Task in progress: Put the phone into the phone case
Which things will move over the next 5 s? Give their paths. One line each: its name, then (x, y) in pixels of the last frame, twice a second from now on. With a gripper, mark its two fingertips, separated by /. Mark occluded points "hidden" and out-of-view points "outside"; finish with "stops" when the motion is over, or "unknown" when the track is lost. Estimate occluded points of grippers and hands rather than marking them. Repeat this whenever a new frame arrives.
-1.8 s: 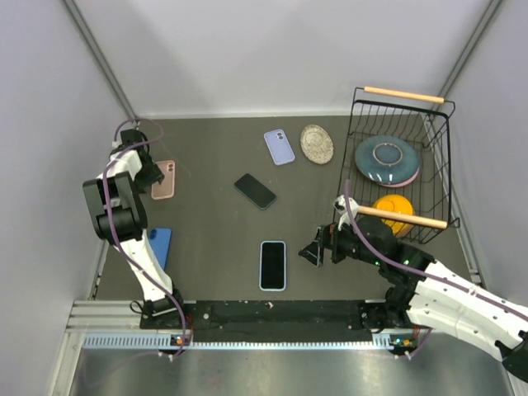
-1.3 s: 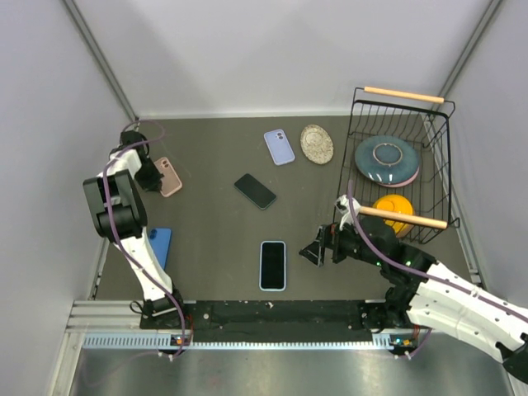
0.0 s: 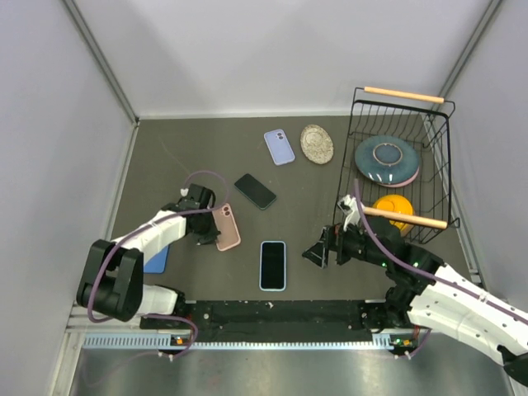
black phone: (255, 191) (255, 191) (255, 191) (255, 191) (255, 192) (255, 192) (257, 198) (257, 205) (258, 208) (259, 213) (259, 220)
robot's left gripper: (217, 241)/(217, 241) (214, 245)/(230, 240) (206, 228)/(228, 223) (202, 233)/(222, 227) (212, 238)/(230, 230) (208, 230)/(224, 217) (213, 215)/(227, 202) (214, 203)/(229, 193) (223, 205)/(235, 196) (224, 207)/(237, 198) (206, 203)/(222, 193)
robot's right gripper: (303, 252)/(321, 244) (296, 236)/(316, 229) (270, 207)/(294, 196) (255, 204)/(275, 190) (257, 208)/(275, 193) (257, 206)/(272, 192) (265, 213)/(275, 201) (265, 213)/(274, 200) (266, 218)/(274, 204) (264, 208)/(268, 201) (263, 218)/(276, 202)

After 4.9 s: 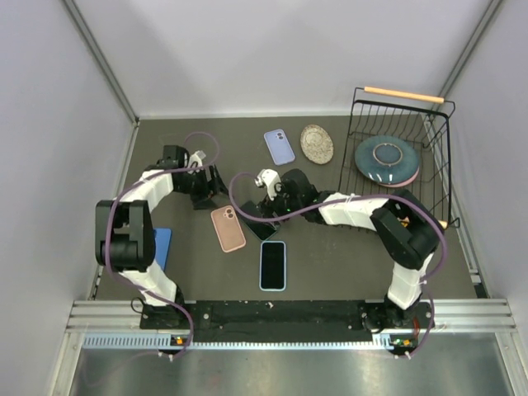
robot's left gripper: (217, 206)/(232, 197) (187, 203)/(202, 190) (187, 207)/(202, 193) (189, 209)/(203, 195) (190, 209)/(204, 195) (196, 208)/(209, 196) (217, 202)/(231, 193) (231, 205)/(245, 197) (236, 208)/(249, 199) (237, 213)/(251, 204) (222, 204)/(237, 193)
robot's right gripper: (264, 219)/(274, 205) (253, 221)/(268, 204) (250, 227)/(265, 210) (250, 228)/(264, 211) (249, 232)/(264, 214) (253, 227)/(263, 213) (261, 221)/(270, 208) (261, 224)/(270, 211) (260, 221)/(269, 208) (263, 222)/(272, 211) (263, 220)/(276, 206)

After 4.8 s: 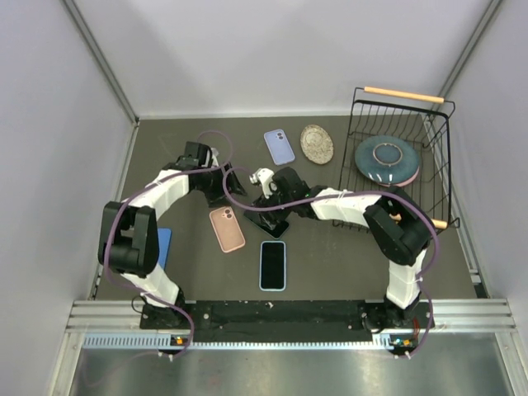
black phone: (266, 221) (267, 221) (267, 220) (267, 220) (267, 220) (268, 220) (269, 218) (271, 217) (264, 214) (247, 210) (210, 207)
robot's left gripper: (230, 204)/(246, 194) (185, 198)/(200, 183) (171, 203)/(184, 186) (172, 203)/(185, 186) (170, 203)/(183, 186) (186, 207)/(196, 193) (213, 207)/(223, 196) (232, 204)/(243, 196) (249, 209)/(254, 204) (240, 200)/(240, 199) (177, 186)/(178, 186)
robot's right gripper: (263, 221)/(273, 209) (258, 216)/(272, 200) (258, 227)/(272, 210) (259, 228)/(272, 210) (258, 228)/(271, 212) (260, 226)/(271, 212) (261, 224)/(270, 210) (264, 221)/(273, 207) (258, 219)/(266, 205) (253, 216)/(267, 198) (237, 204)/(253, 194)

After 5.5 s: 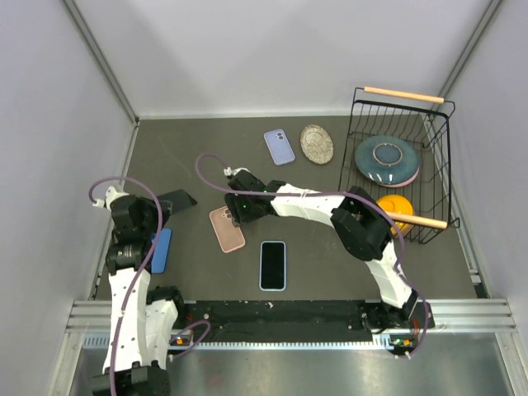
pink phone case: (227, 229) (231, 227) (236, 225) (238, 226) stops
black phone: (174, 204) (183, 201) (193, 197) (199, 193) (204, 186) (212, 181) (227, 180) (243, 188) (251, 206) (247, 214) (244, 218)
robot's left gripper: (168, 204)/(168, 203) (170, 202)/(170, 202) (183, 203)/(183, 203) (189, 198)/(189, 198) (194, 193)/(194, 193) (200, 187)/(200, 187) (204, 193)/(203, 189) (194, 203)/(200, 195) (205, 218)/(208, 213) (216, 223)/(217, 220) (225, 225)/(226, 223)
robot's right gripper: (236, 223)/(248, 218) (237, 221)/(244, 219) (246, 221)/(246, 221) (242, 210)/(258, 210) (225, 181)/(239, 187) (217, 183)/(226, 189) (222, 181)/(222, 181) (254, 190)/(254, 190) (257, 203)/(257, 203) (255, 215)/(255, 215) (249, 219)/(249, 219)

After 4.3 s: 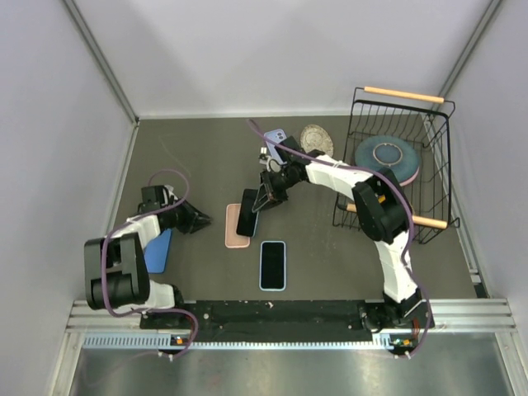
pink phone case: (238, 226) (239, 227) (241, 228) (243, 228) (244, 229) (246, 229) (247, 228) (248, 228) (248, 228) (245, 229) (243, 229)
black phone: (248, 213) (245, 216) (242, 220) (243, 224) (245, 227) (246, 227) (247, 226) (248, 227) (248, 227) (245, 228) (243, 228)
robot's left gripper: (210, 221)/(212, 219) (223, 225)/(225, 223) (227, 224)/(228, 222) (228, 230)/(229, 229) (229, 233)/(230, 231) (232, 233)/(233, 231) (234, 234)/(235, 232) (232, 235)/(237, 229) (232, 232)/(236, 227) (232, 230)/(236, 226) (231, 229)/(231, 229)
robot's right gripper: (256, 212)/(256, 212) (251, 218)/(251, 218) (248, 220)/(248, 220) (250, 224)/(250, 224) (251, 226)/(251, 226) (250, 225)/(250, 225) (247, 222)/(250, 223) (249, 208)/(260, 213) (253, 214)/(270, 218) (240, 221)/(256, 225) (236, 216)/(247, 223)

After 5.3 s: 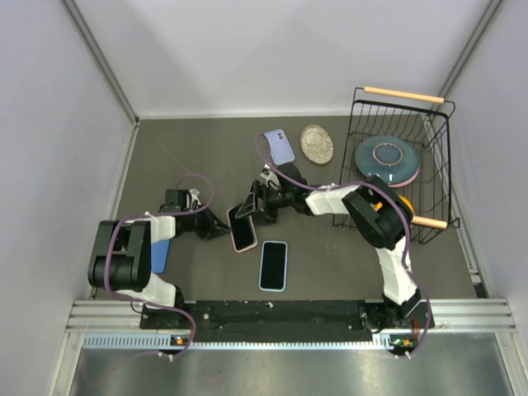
pink phone case: (242, 229) (240, 228) (243, 223) (246, 219) (249, 216) (251, 218) (252, 219) (252, 218) (251, 221) (252, 229) (254, 232)
black phone: (242, 228) (240, 227) (243, 223) (246, 219) (249, 216) (251, 218) (252, 219) (252, 218) (251, 221) (252, 229) (254, 232)
robot's left gripper: (230, 230)/(231, 229) (228, 233)/(232, 228) (228, 223)/(235, 214) (241, 215)/(242, 212) (245, 215)/(245, 215) (246, 218)/(246, 215) (247, 218)/(247, 218) (246, 216)/(246, 216) (246, 221)/(246, 220) (248, 229)/(248, 229) (250, 231)/(250, 231)
robot's right gripper: (237, 217)/(248, 223) (245, 223)/(246, 223) (252, 204)/(253, 204) (255, 210)/(255, 210) (256, 211)/(257, 213) (257, 213)/(257, 213) (260, 217)/(261, 219) (262, 231)/(263, 232) (263, 235)/(264, 235) (261, 222)/(269, 217) (260, 222)/(266, 219)

